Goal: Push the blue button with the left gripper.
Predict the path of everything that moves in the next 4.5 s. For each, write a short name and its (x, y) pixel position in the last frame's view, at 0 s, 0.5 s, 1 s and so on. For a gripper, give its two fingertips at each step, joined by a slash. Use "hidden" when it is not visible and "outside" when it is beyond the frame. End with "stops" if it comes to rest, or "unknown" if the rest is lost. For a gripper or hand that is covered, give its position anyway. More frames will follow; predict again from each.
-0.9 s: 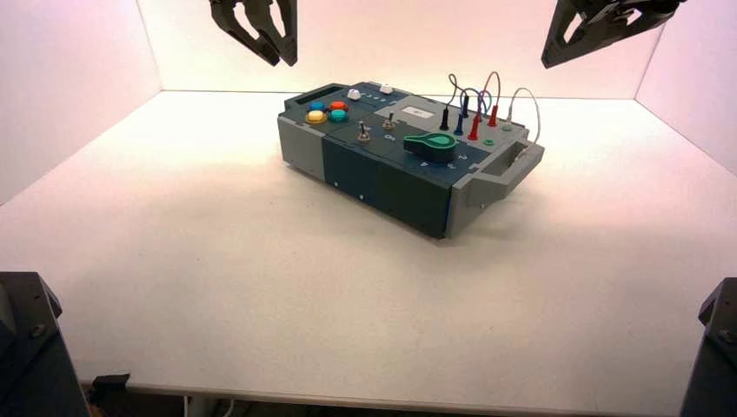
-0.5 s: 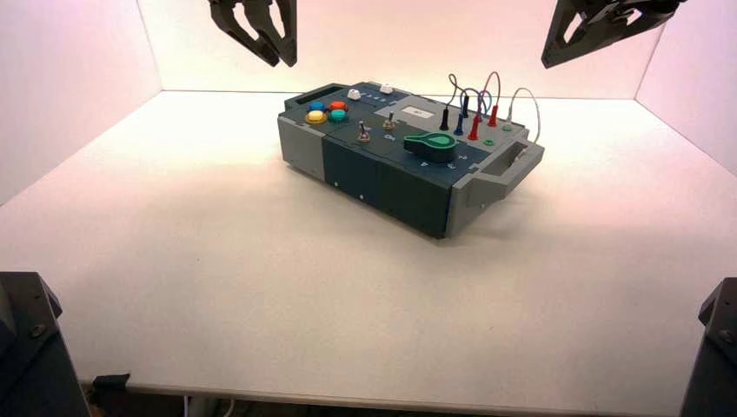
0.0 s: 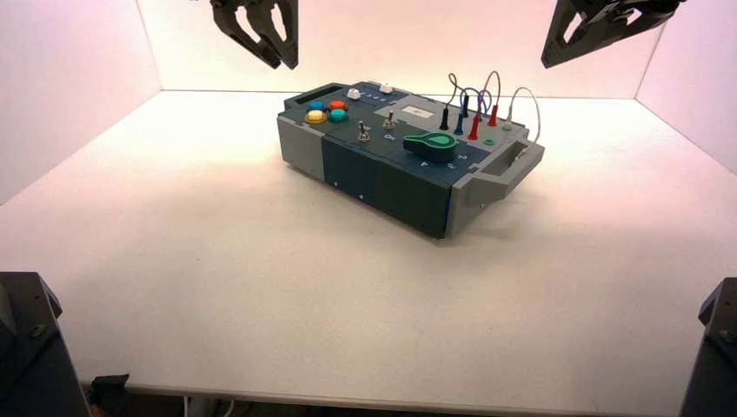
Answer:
robot's left gripper: (260, 58)/(306, 61) (291, 22)/(302, 22) (312, 66)/(312, 66) (312, 87)/(312, 87) (317, 98)/(317, 98) (318, 100)/(318, 100) (312, 19)/(313, 19) outside (238, 32)/(299, 35) (238, 31)/(299, 34)

